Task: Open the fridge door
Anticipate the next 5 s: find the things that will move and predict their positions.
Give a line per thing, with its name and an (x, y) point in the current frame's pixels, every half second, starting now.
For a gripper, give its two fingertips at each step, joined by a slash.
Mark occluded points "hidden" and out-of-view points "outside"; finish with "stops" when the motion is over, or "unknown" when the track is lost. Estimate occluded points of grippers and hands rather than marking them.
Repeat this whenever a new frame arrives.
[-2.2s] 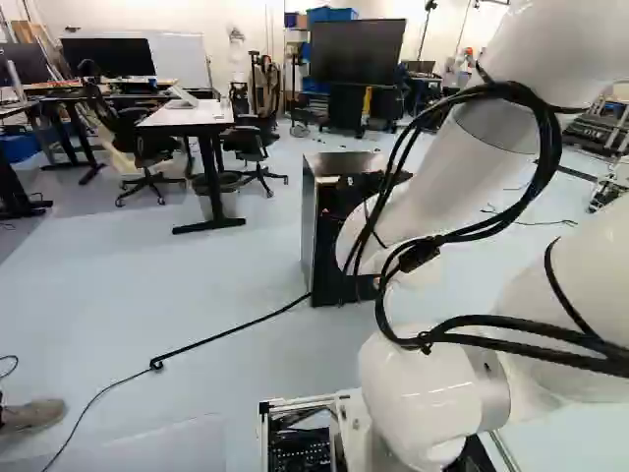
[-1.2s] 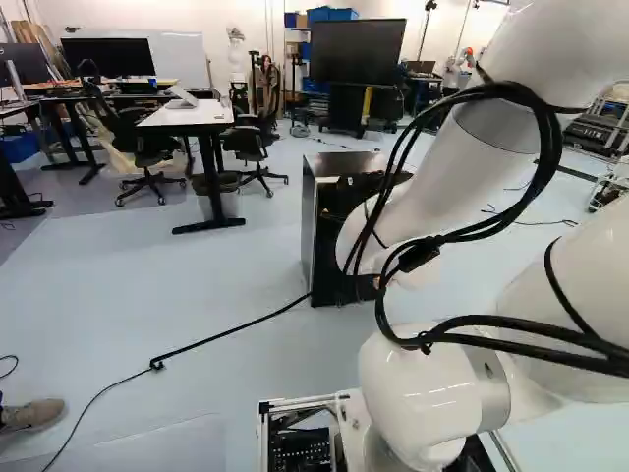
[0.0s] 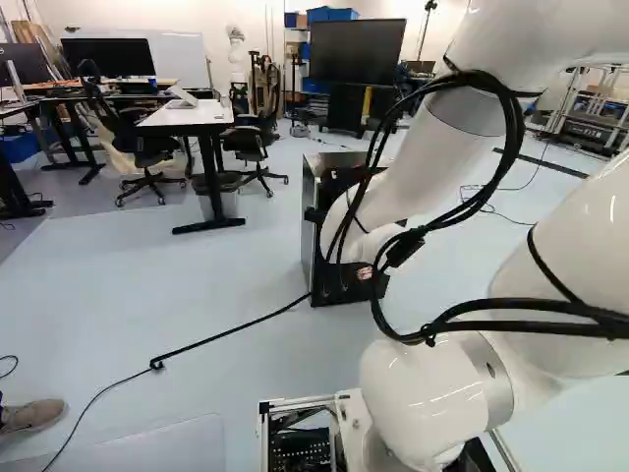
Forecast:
robot gripper: (349, 208)/(378, 204) (337, 206)/(362, 197) (326, 203)/(347, 191) (318, 203)/(336, 186) (316, 203)/(329, 185) (316, 203)/(324, 184) (319, 204)/(324, 184) (323, 204)/(326, 185) (326, 205)/(328, 187) (330, 205)/(332, 188) (334, 204)/(336, 189)

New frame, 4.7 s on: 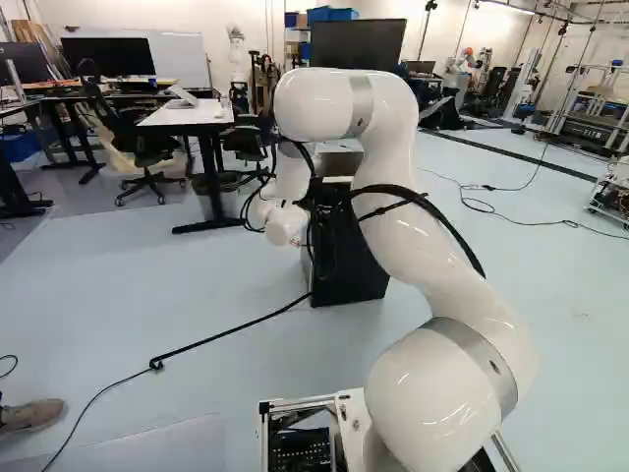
black fridge door: (358, 242) (358, 242) (359, 244) (362, 251) (365, 256) (366, 257) (372, 263) (380, 269) (389, 273) (401, 275) (411, 275)
black cable: (169, 356) (169, 356) (169, 356) (171, 354) (174, 353) (174, 353) (176, 352) (180, 352) (183, 352) (190, 356) (197, 362)
robot gripper: (331, 205)/(333, 189) (336, 203)/(337, 189) (340, 205)/(342, 191) (349, 214)/(351, 200) (356, 223)/(358, 209) (366, 232)/(368, 218) (381, 242)/(383, 228) (401, 255)/(403, 241) (421, 265)/(423, 252) (442, 277)/(445, 264) (457, 272)/(460, 259)

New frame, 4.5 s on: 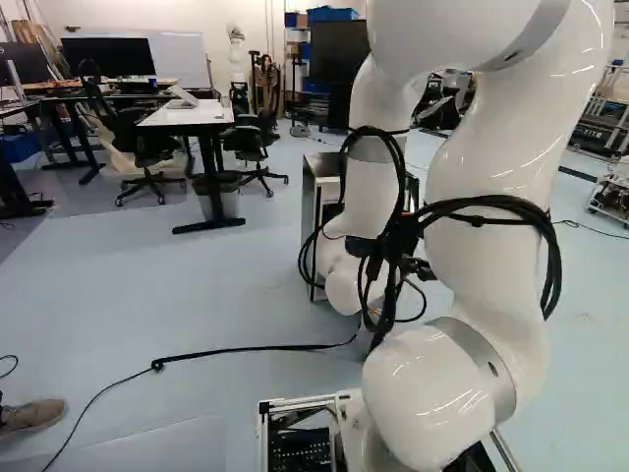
black fridge door: (401, 275) (411, 275) (421, 275) (430, 274) (438, 272) (444, 268) stops
black cable: (190, 356) (197, 362) (204, 368) (213, 372) (221, 377) (228, 381) (233, 385) stops
robot gripper: (442, 277)/(445, 264) (457, 272)/(460, 259) (471, 267)/(474, 254) (484, 261)/(486, 247) (493, 253)/(496, 239) (500, 246)/(503, 232) (505, 243)/(508, 229) (504, 242)/(507, 228) (492, 244)/(496, 229) (481, 246)/(485, 230) (470, 248)/(474, 231)

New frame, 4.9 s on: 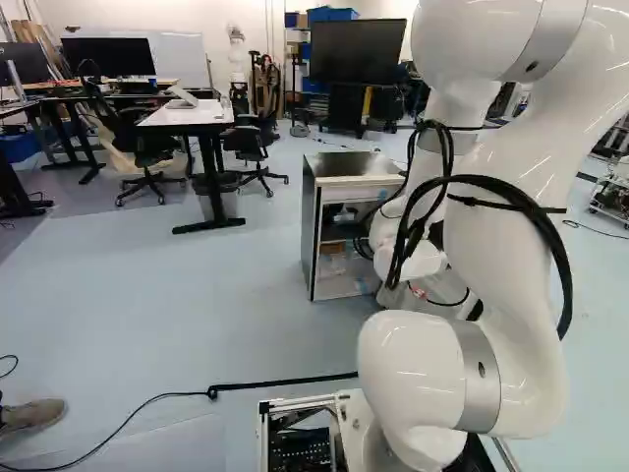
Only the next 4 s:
robot gripper: (472, 247)/(476, 230) (461, 251)/(466, 234) (449, 255)/(456, 238) (438, 260)/(446, 242) (417, 245)/(434, 232) (395, 231)/(421, 222) (379, 222)/(410, 217) (367, 216)/(400, 214) (362, 214)/(395, 212)

